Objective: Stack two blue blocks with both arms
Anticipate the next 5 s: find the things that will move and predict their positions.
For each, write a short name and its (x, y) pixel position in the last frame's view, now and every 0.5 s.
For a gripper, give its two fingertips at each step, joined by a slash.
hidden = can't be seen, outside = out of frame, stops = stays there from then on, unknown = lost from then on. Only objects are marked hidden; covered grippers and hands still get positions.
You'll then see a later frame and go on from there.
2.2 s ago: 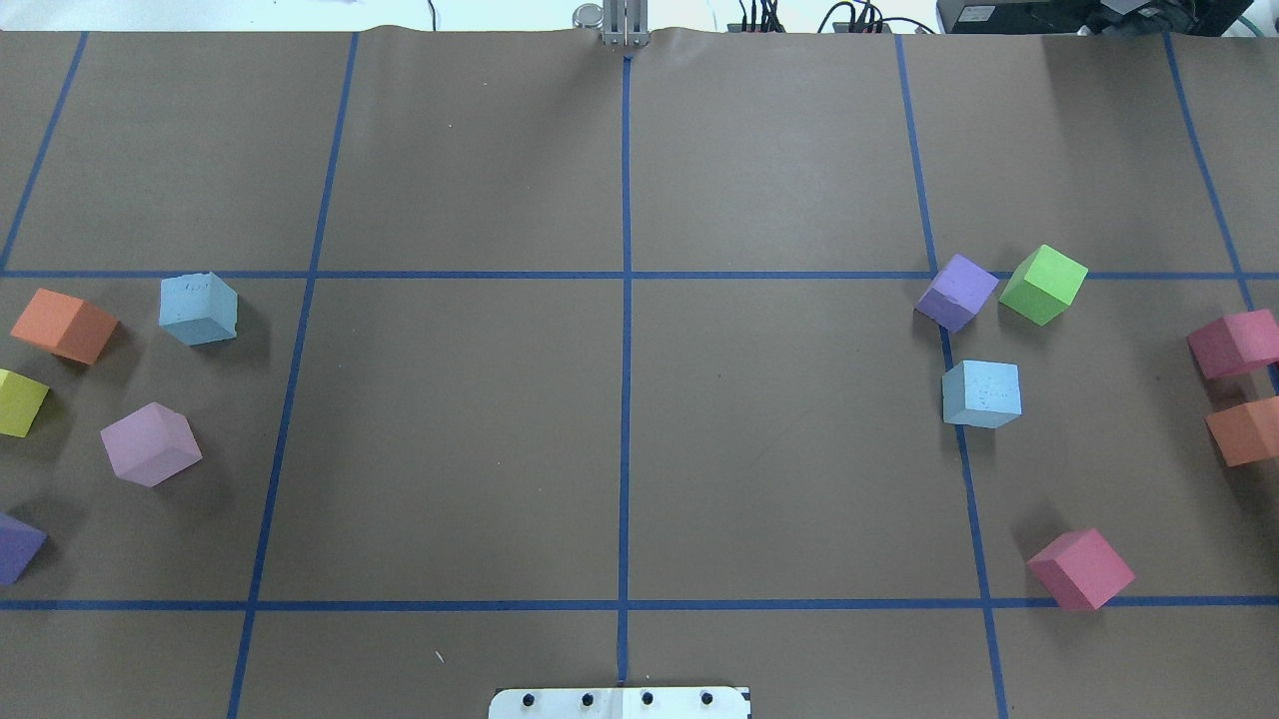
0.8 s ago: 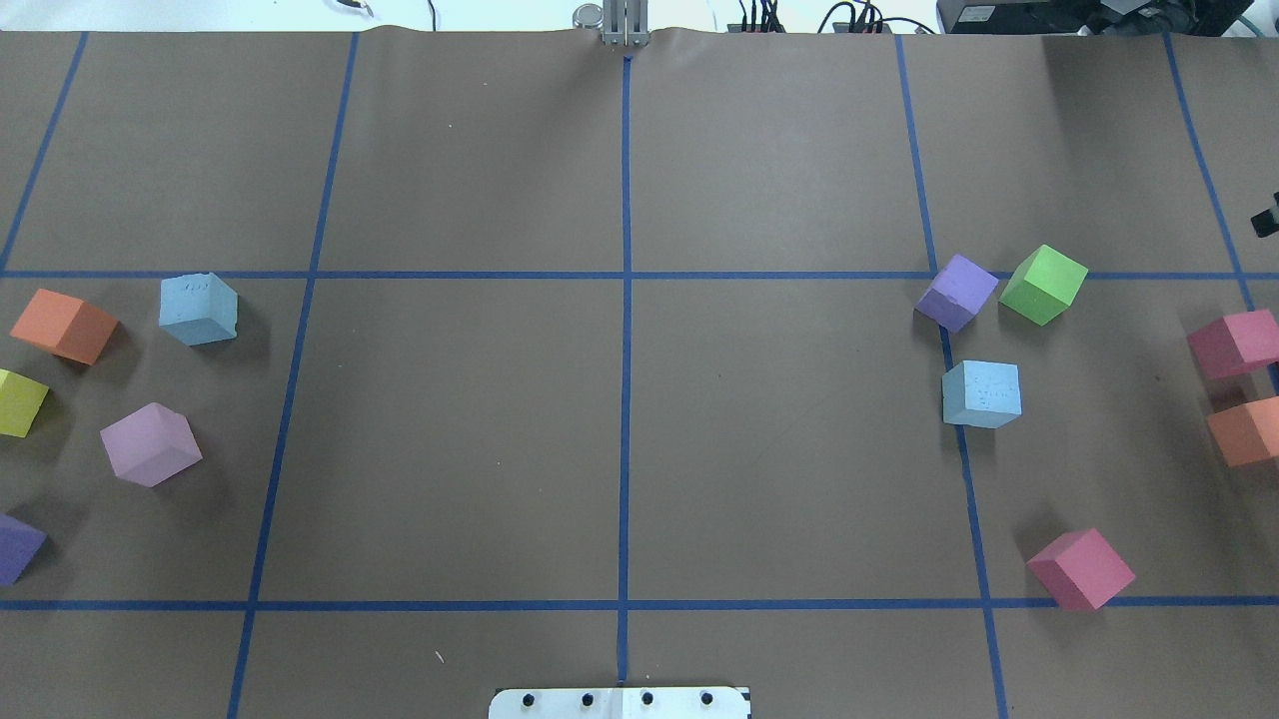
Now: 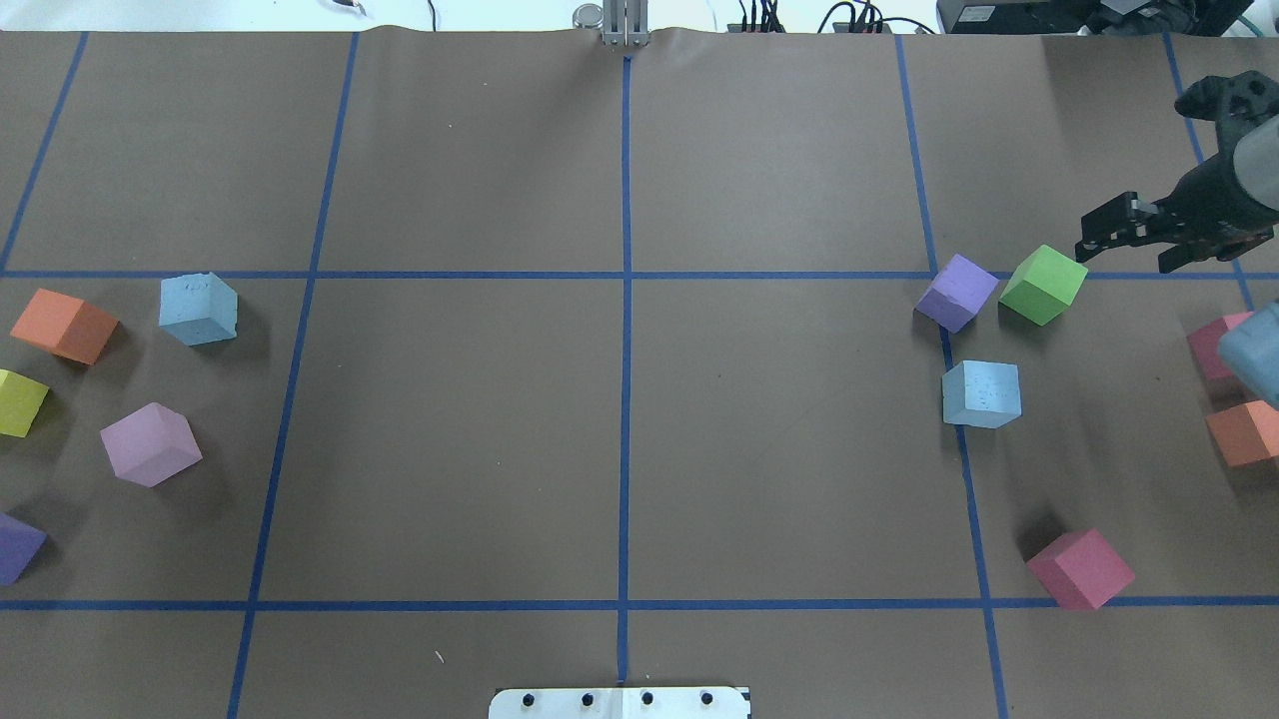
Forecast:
robot's right gripper: (1084, 255)/(1162, 263) (1016, 270)/(1092, 281) (980, 294)/(1057, 303) (959, 327)/(1031, 332) (948, 349)/(1017, 352) (962, 370)/(1028, 371) (956, 379)/(1022, 378) (956, 380)/(1021, 379) (957, 390)/(1022, 388) (950, 401)/(1006, 398) (947, 401)/(995, 398)

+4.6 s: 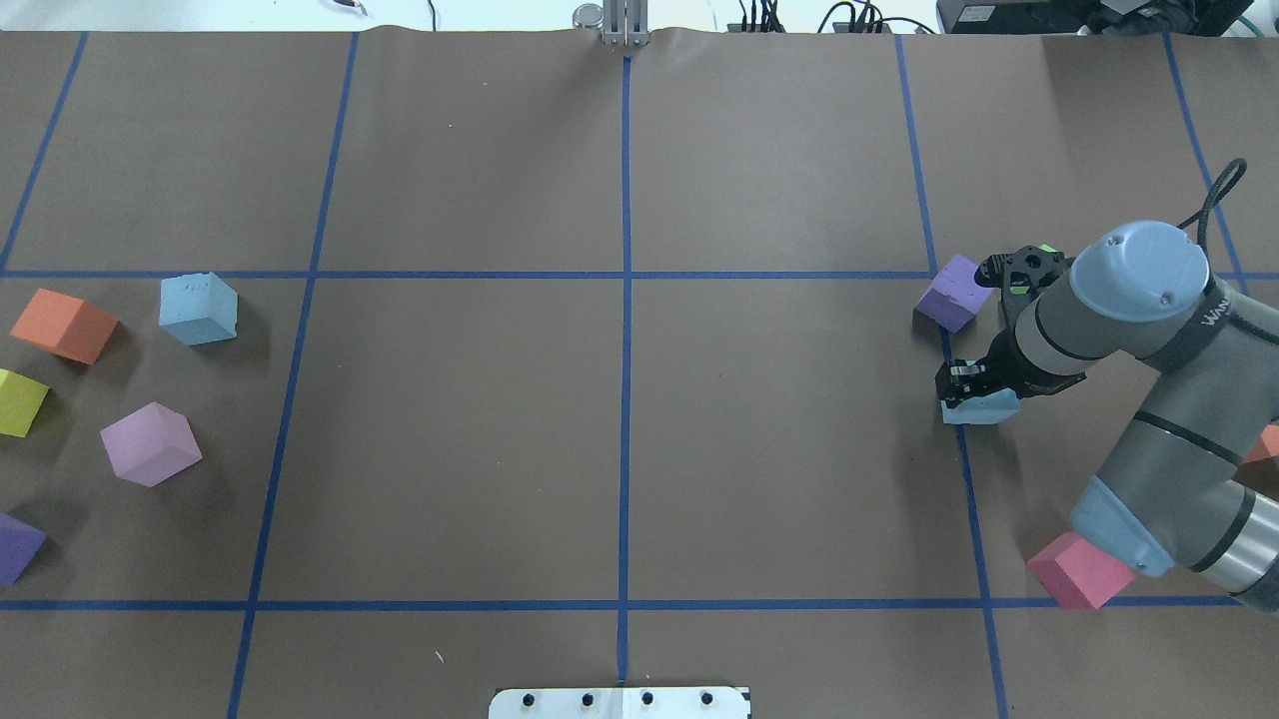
light blue block: (979, 391) (967, 387) (924, 362) (861, 342) (772, 335) (693, 326) (658, 328) (652, 339) (650, 360) (646, 377) (640, 385)
robot's left gripper: outside outside outside outside outside outside outside outside/(59, 193) (25, 215)/(107, 203) (63, 220)/(143, 205) (75, 220)/(155, 204)
robot's right gripper: (950, 401)/(1000, 398) (945, 398)/(991, 395) (929, 382)/(976, 379) (826, 347)/(876, 344) (728, 341)/(778, 336) (653, 331)/(701, 327) (629, 337)/(677, 334) (626, 345)/(674, 345) (628, 368)/(676, 369) (623, 386)/(670, 386) (620, 393)/(667, 394)

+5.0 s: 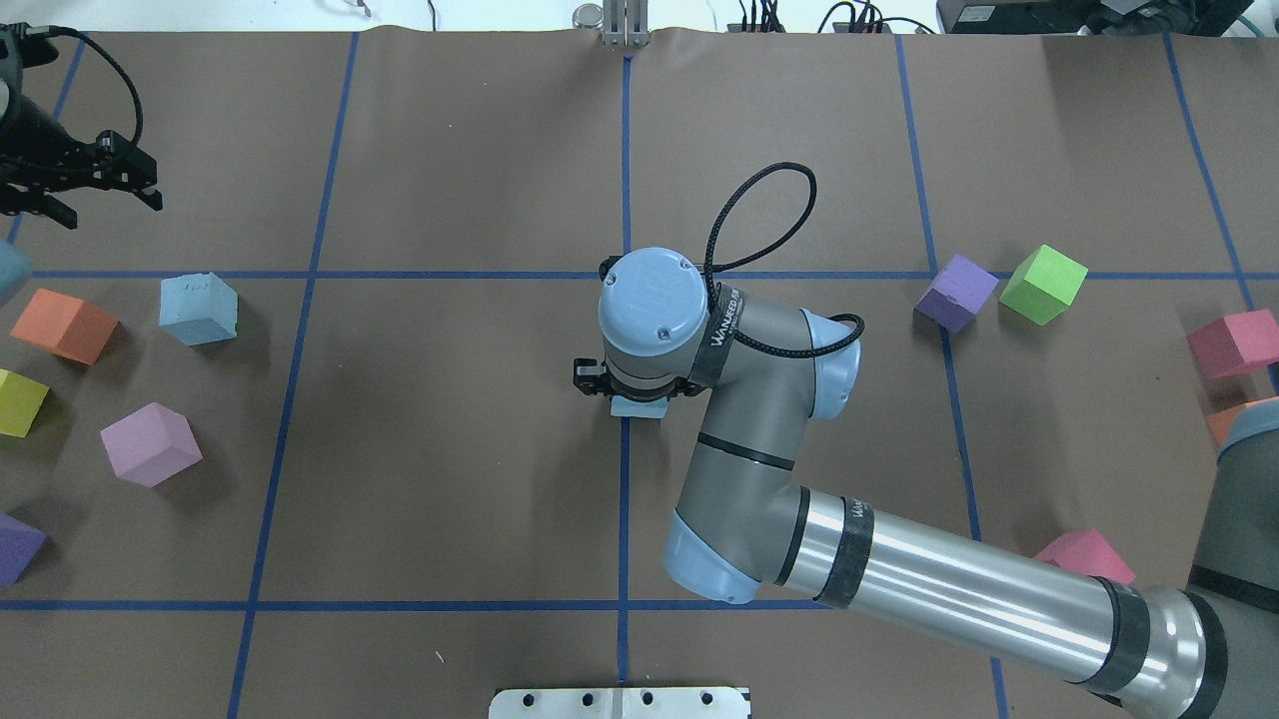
light blue block: (198, 308) (198, 308) (198, 308) (198, 308) (198, 308) (198, 308) (198, 308) (198, 308) (201, 308) (218, 299) (343, 296)
robot's left gripper: (76, 220)/(156, 204) (81, 224)/(159, 209) (109, 238)/(186, 224) (123, 262)/(198, 248) (144, 285)/(218, 271) (148, 290)/(221, 277) (154, 303)/(227, 291) (171, 306)/(230, 296) (185, 304)/(231, 296) (207, 289)/(247, 283) (335, 281)/(380, 278)
robot's right gripper: (618, 394)/(665, 394) (609, 394)/(657, 395) (593, 390)/(667, 390) (592, 372)/(668, 373) (618, 350)/(695, 353) (636, 341)/(713, 343) (643, 334)/(720, 336) (652, 326)/(729, 328) (657, 323)/(734, 324) (695, 313)/(772, 314) (745, 299)/(821, 296)

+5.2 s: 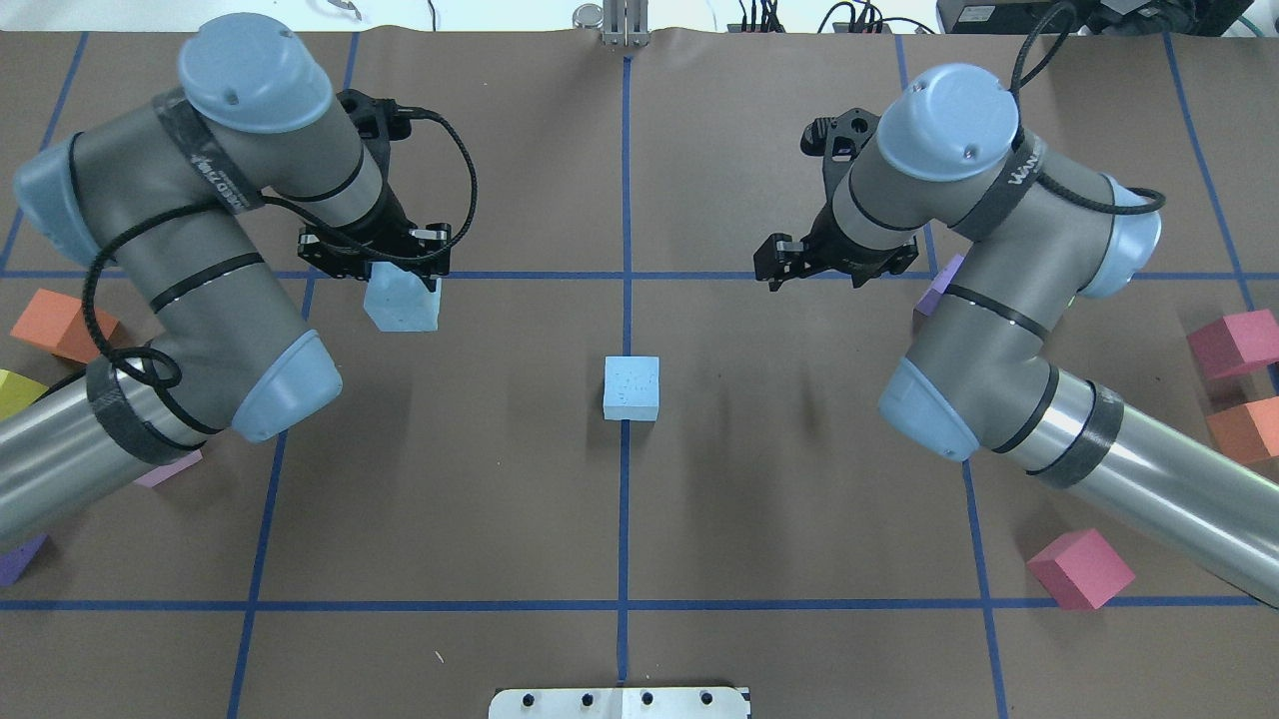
light blue block: (402, 296) (484, 282) (558, 288) (611, 318) (617, 335) (618, 352) (625, 356) stops
robot's left gripper: (379, 283)/(425, 282) (473, 267)/(518, 265) (554, 285)/(600, 282) (594, 308)/(638, 308) (596, 322)/(641, 323) (594, 339)/(641, 339) (604, 348)/(651, 345) (595, 348)/(663, 346) (592, 344)/(672, 341) (569, 329)/(651, 327) (470, 253)/(556, 259)
robot's right gripper: (769, 287)/(845, 283) (839, 236)/(915, 232) (905, 203)/(981, 200) (923, 201)/(999, 199) (923, 201)/(1000, 199) (925, 203)/(1002, 200) (925, 203)/(1002, 200) (925, 203)/(1002, 201) (924, 204)/(1001, 201) (924, 204)/(1001, 201) (965, 207)/(1040, 196)

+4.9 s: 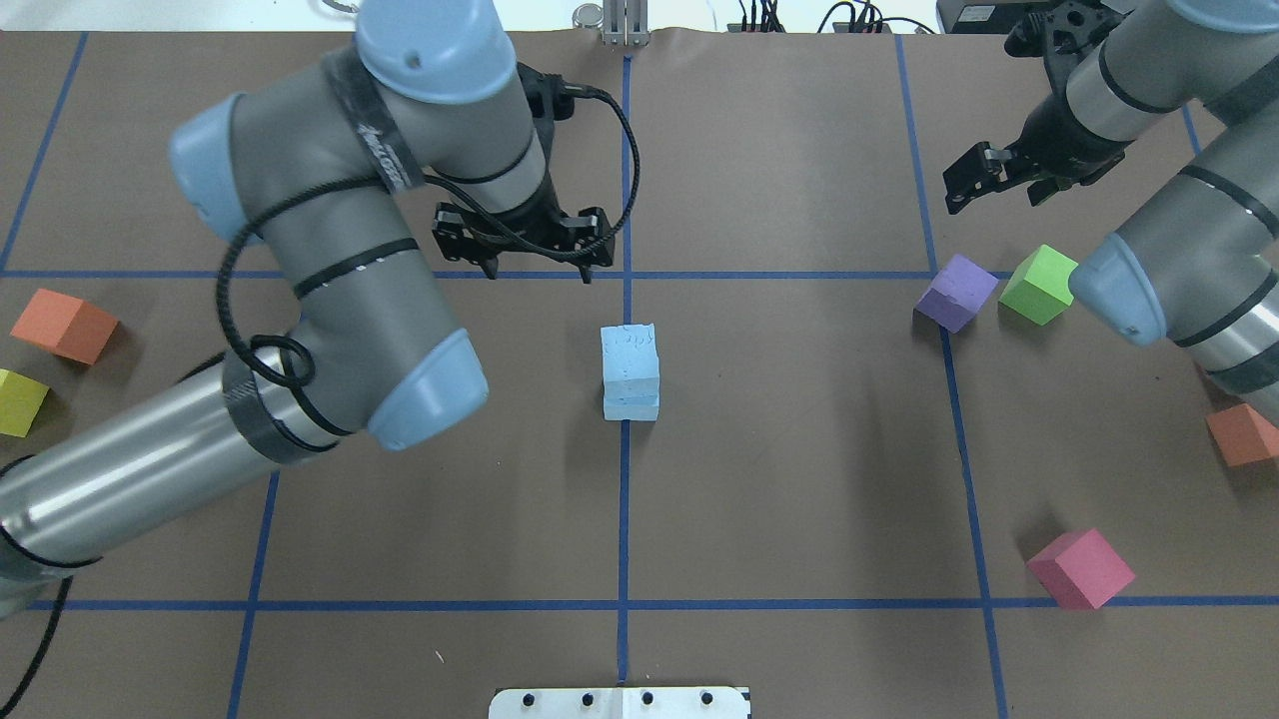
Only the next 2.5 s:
robot's left gripper: (498, 270)/(584, 275) (258, 133)/(346, 146) outside/(10, 45) outside outside outside
robot's right gripper: (950, 208)/(1026, 200) (1036, 186)/(1111, 172) (1166, 143)/(1243, 129) (1258, 154)/outside outside outside

